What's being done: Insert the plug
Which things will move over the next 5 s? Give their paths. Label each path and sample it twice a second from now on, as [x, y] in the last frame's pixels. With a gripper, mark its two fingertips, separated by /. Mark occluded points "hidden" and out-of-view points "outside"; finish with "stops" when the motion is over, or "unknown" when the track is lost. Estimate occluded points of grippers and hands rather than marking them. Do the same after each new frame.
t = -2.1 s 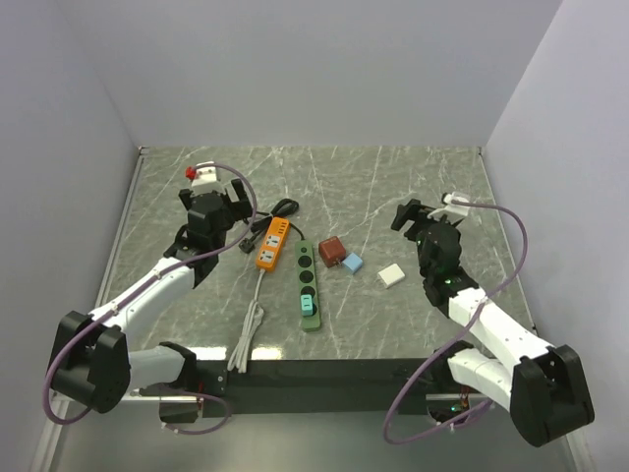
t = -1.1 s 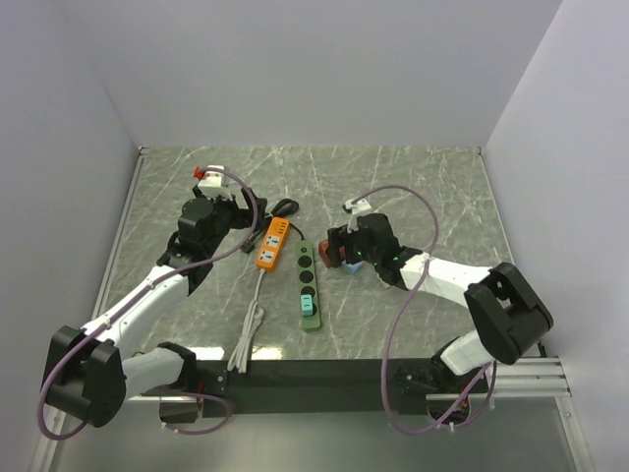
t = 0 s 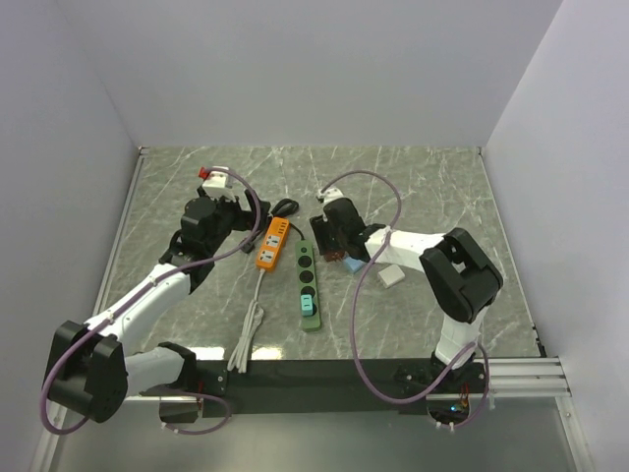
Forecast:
red cube plug adapter: [332, 249] [320, 202] [305, 197] [298, 201] [294, 202] [296, 204] [302, 214] [309, 226] [310, 230] [312, 231] [318, 215]
robot's left gripper: [238, 200]/[268, 203] [254, 202]/[281, 211] [286, 202]/[307, 215] [292, 204]/[313, 214] [294, 205]/[309, 210] [295, 206]/[310, 214] [301, 215]/[315, 229] [307, 225]/[317, 243] [308, 228]/[317, 248] [306, 229]/[315, 251] [290, 216]/[306, 243]
robot's right gripper: [320, 242]/[338, 235] [311, 191]/[332, 191] [297, 188]/[317, 190] [289, 190]/[309, 192] [287, 193]/[306, 195] [287, 198]/[313, 195] [312, 192]/[338, 186] [311, 213]/[332, 206] [306, 229]/[320, 224] [306, 233]/[315, 231] [318, 195]/[331, 193]

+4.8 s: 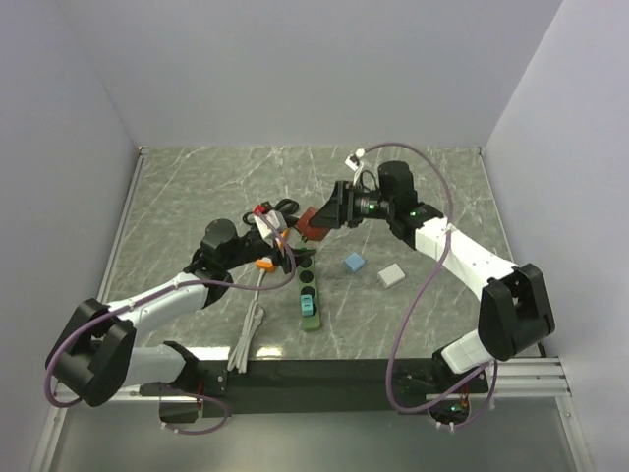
red cube plug adapter: [313, 224] [327, 198] [322, 211] [318, 212] [306, 220] [304, 220] [306, 231] [309, 251] [317, 266] [323, 271] [321, 270]
robot's left gripper: [302, 222]/[316, 249] [273, 211]/[293, 232] [272, 218]/[291, 233] [281, 219]/[298, 239] [294, 215]/[310, 237] [302, 215]/[312, 229] [310, 230]/[313, 247] [318, 251]/[311, 267] [326, 267]/[316, 280] [331, 276]/[324, 279] [331, 276]/[322, 281]
robot's right gripper: [310, 220]/[321, 219] [323, 193]/[336, 190] [315, 218]/[329, 207] [310, 209]/[327, 202] [297, 218]/[314, 215] [291, 220]/[307, 217] [308, 201]/[329, 195] [335, 249]/[341, 212] [333, 278]/[320, 235] [332, 293]/[312, 255] [326, 284]/[314, 257]

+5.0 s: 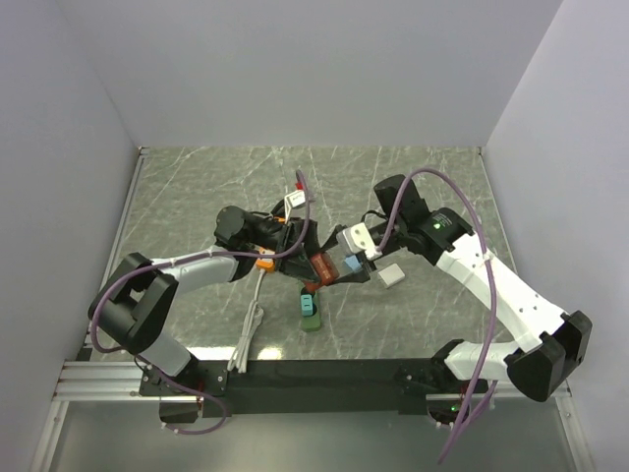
red cube plug adapter: [320, 270] [316, 256] [312, 239] [309, 226] [313, 233] [312, 242] [311, 251] stops
robot's left gripper: [332, 276]/[321, 281] [310, 244]/[302, 249] [282, 184]/[294, 204] [248, 200]/[273, 207] [252, 204]/[276, 213] [266, 217]/[286, 227] [270, 224]/[288, 231] stops
robot's right gripper: [325, 283]/[313, 256] [322, 264]/[319, 236] [320, 253]/[324, 228] [309, 233]/[318, 215] [313, 239]/[321, 221] [311, 250]/[316, 231] [314, 258]/[318, 238] [313, 260]/[317, 240] [310, 265]/[313, 245] stops

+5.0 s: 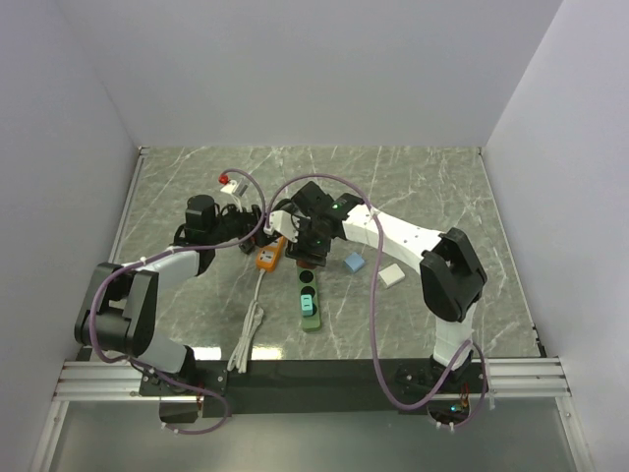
red cube plug adapter: [309, 255] [309, 255] [309, 255] [309, 255] hidden hidden hidden [363, 196] [362, 200] [356, 217] [336, 244]
black coiled power cord: [270, 219] [270, 219] [270, 219] [270, 219] [270, 219] [270, 219] [270, 219] [270, 219] [275, 219] [282, 218] [285, 217]
robot's left gripper: [268, 224]/[285, 231] [267, 224]/[284, 231] [265, 225]/[283, 231] [265, 225]/[282, 231] [266, 226]/[283, 232] [270, 225]/[286, 232] [281, 228]/[298, 236] [292, 249]/[311, 252] [299, 249]/[318, 251] [311, 245]/[327, 250] [294, 234]/[310, 245]
robot's right gripper: [310, 264]/[312, 244] [310, 264]/[312, 243] [310, 263]/[312, 243] [309, 264]/[312, 243] [306, 267]/[307, 246] [303, 266]/[307, 245] [317, 228]/[331, 210] [359, 206]/[380, 195] [358, 207]/[379, 196] [355, 225]/[374, 213] [337, 252]/[348, 235]

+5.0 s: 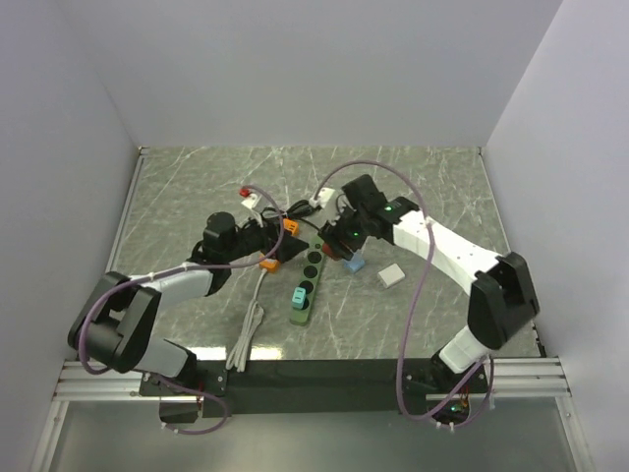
red cube plug adapter: [334, 246] [319, 250] [318, 251] stops
robot's left gripper: [292, 233]/[308, 244] [276, 238]/[292, 247] [276, 237]/[292, 247] [276, 238]/[292, 247] [276, 238]/[292, 247] [277, 238]/[292, 248] [278, 239]/[292, 249] [278, 239]/[293, 249] [277, 239]/[292, 248] [256, 233]/[275, 239] [240, 235]/[259, 235]
robot's right gripper: [334, 254]/[344, 236] [324, 261]/[330, 242] [323, 261]/[328, 241] [318, 257]/[323, 237] [317, 258]/[322, 238] stops

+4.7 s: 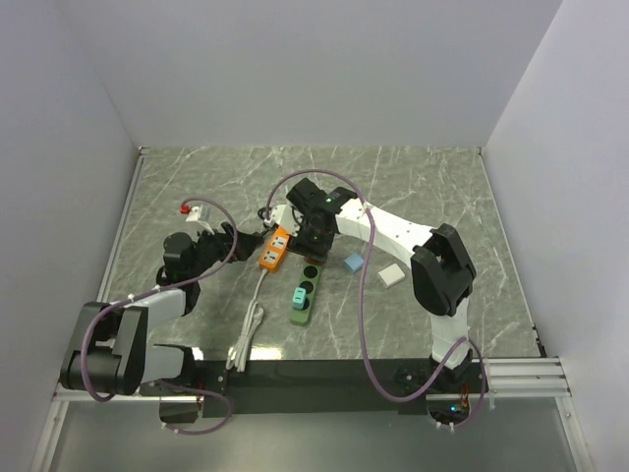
robot's left gripper: [242, 236]/[261, 237] [239, 234]/[258, 234] [239, 234]/[258, 235] [239, 234]/[258, 235] [241, 234]/[259, 237] [271, 248]/[290, 261] [280, 278]/[305, 287] [288, 286]/[307, 294] [290, 291]/[301, 295] [287, 288]/[296, 292] [285, 287]/[294, 291]
robot's right gripper: [316, 261]/[321, 241] [313, 261]/[319, 242] [304, 263]/[310, 244] [303, 261]/[311, 242] stops

